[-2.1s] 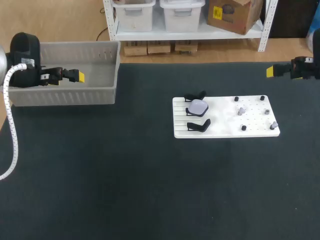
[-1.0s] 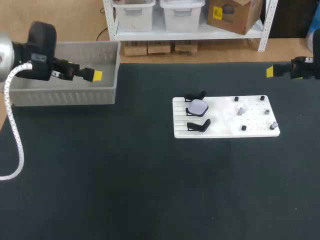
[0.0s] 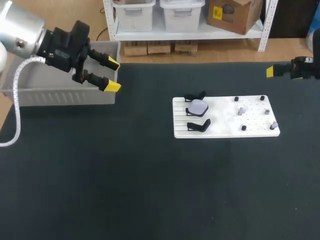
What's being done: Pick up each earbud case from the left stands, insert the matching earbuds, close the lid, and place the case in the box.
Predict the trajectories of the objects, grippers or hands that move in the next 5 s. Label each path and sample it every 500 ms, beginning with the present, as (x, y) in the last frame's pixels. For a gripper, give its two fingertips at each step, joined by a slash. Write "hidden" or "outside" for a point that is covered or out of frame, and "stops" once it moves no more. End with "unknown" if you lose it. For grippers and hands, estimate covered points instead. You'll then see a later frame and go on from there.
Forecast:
robot's left gripper: (118, 68)/(118, 87) (134, 75)/(133, 95) (153, 80)/(151, 98) (167, 85)/(164, 103) (172, 91)/(170, 109) (176, 94)/(175, 113) (184, 99)/(183, 112) (188, 101)/(187, 115) (192, 103)/(191, 114) (194, 104)/(193, 114) (195, 106)/(194, 114)

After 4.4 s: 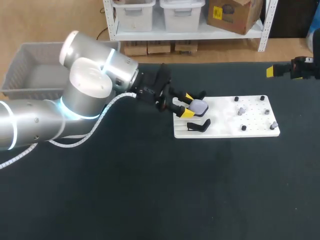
lavender earbud case: (198, 107) (196, 102) (194, 98) (191, 93) (189, 88) (186, 83) (183, 79) stops
robot's left gripper: (193, 104)/(193, 115) (194, 106)/(194, 114) (196, 107)/(195, 112) (190, 94)/(189, 98) (182, 84)/(180, 89) (184, 79)/(182, 85) stops
robot's right gripper: (269, 74)/(291, 76) (269, 74)/(291, 76) (269, 74)/(291, 76) (269, 74)/(291, 76) (269, 74)/(291, 76) (269, 74)/(291, 76) (268, 73)/(291, 75) (237, 90)/(257, 83) (199, 94)/(222, 87) (186, 88)/(210, 85) (185, 86)/(209, 85)

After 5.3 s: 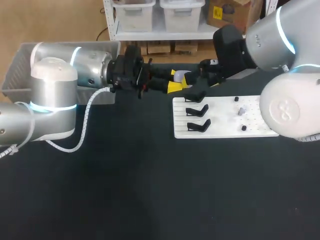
robot's right gripper: (185, 85)/(209, 84) (185, 82)/(209, 82) (192, 74)/(216, 69) (224, 97)/(253, 88) (252, 123)/(282, 112) (255, 123)/(285, 113) (256, 124)/(285, 113) (258, 131)/(287, 120) (266, 127)/(280, 122) (268, 129)/(281, 125) (270, 129)/(280, 125)

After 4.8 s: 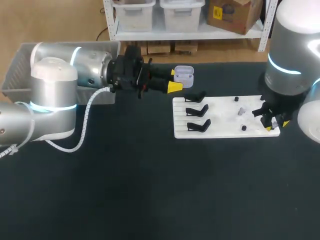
lavender earbud case: (184, 77) (184, 77) (184, 77) (184, 77) (184, 77) (185, 78) (188, 80) (190, 81) (192, 82) stops
lavender earbud: (274, 125) (275, 125) (275, 120) (275, 107) (271, 102) (256, 96) (243, 90) (236, 85) (229, 81) (217, 78) (202, 75)
robot's left gripper: (183, 79)/(182, 85) (183, 79)/(182, 85) (183, 79)/(182, 85) (183, 79)/(182, 85) (183, 79)/(182, 85) (183, 79)/(182, 85) (188, 83)/(188, 90) (192, 86)/(192, 92) stops
robot's right gripper: (269, 129)/(281, 125) (271, 128)/(279, 126) (271, 123)/(276, 122) (272, 111)/(279, 110) (271, 106)/(277, 105) (249, 100)/(256, 99) (243, 89)/(250, 89) (241, 86)/(248, 86) (238, 85)/(245, 85) (210, 75)/(217, 76) (197, 74)/(204, 76)

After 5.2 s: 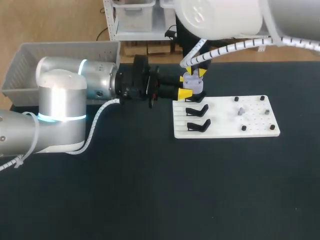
lavender earbud: (195, 74) (194, 77) (195, 77) (196, 78) (196, 80) stops
robot's right gripper: (195, 74)/(201, 76) (193, 78)/(199, 80) (192, 78)/(198, 80) (196, 78)/(202, 80) (195, 80)/(201, 82) (183, 70)/(209, 75) (212, 89)/(242, 92) (231, 101)/(251, 103) (232, 107)/(252, 110) (236, 109)/(250, 112) (237, 110)/(249, 114)

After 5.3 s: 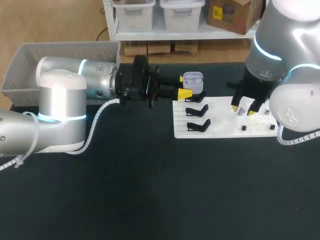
lavender earbud: (242, 111) (242, 111) (241, 111) (237, 98) (231, 82) (222, 69) (202, 73) (195, 77) (192, 77) (191, 77) (190, 79)
robot's right gripper: (237, 111)/(248, 114) (237, 111)/(246, 114) (239, 112)/(244, 114) (239, 108)/(244, 109) (238, 91)/(244, 92) (218, 66)/(225, 67) (196, 75)/(202, 74) (191, 80)/(197, 78) (185, 79)/(191, 76) stops

